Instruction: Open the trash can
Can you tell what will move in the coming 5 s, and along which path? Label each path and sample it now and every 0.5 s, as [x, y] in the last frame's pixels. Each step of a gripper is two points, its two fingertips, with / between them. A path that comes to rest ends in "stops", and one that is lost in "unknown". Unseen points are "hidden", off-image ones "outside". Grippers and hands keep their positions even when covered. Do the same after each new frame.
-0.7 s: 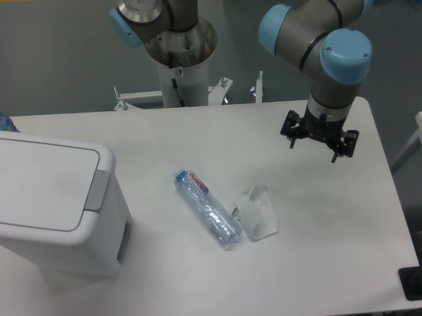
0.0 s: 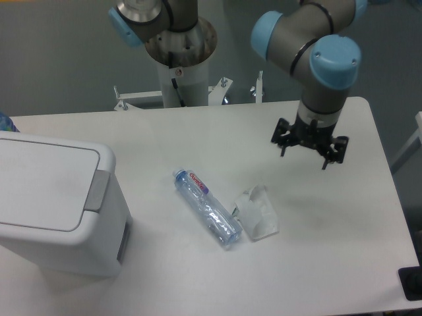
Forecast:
white trash can lid: [44, 184] [44, 184] [44, 184] [44, 184] [44, 184] [44, 184] [44, 184] [44, 184] [44, 184] [16, 147] [2, 151]
gripper: [327, 164]/[289, 151] [293, 184]/[253, 178] [271, 206]/[227, 202] [249, 214]/[201, 208] [181, 219]/[130, 204] [168, 213]/[117, 199] [152, 205]/[102, 190] [152, 208]/[103, 194] stops

